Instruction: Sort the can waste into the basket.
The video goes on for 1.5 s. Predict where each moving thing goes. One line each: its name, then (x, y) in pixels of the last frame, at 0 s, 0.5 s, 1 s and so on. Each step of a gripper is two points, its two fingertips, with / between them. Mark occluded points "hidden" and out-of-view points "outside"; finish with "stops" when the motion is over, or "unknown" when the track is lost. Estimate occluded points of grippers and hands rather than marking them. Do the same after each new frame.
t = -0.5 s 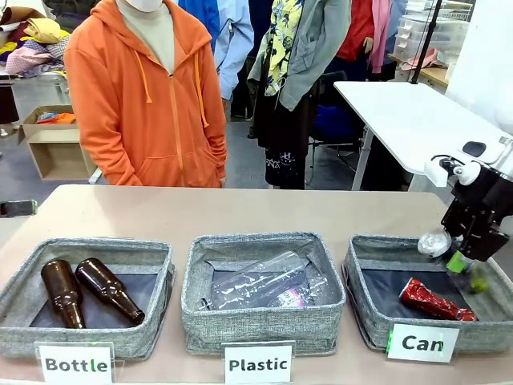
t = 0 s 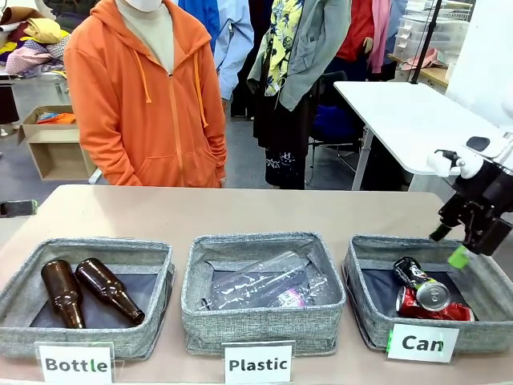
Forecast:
robot's right gripper: (434, 242)/(450, 264) (391, 190)/(398, 183) (384, 174)/(389, 155) (386, 178)/(390, 162)

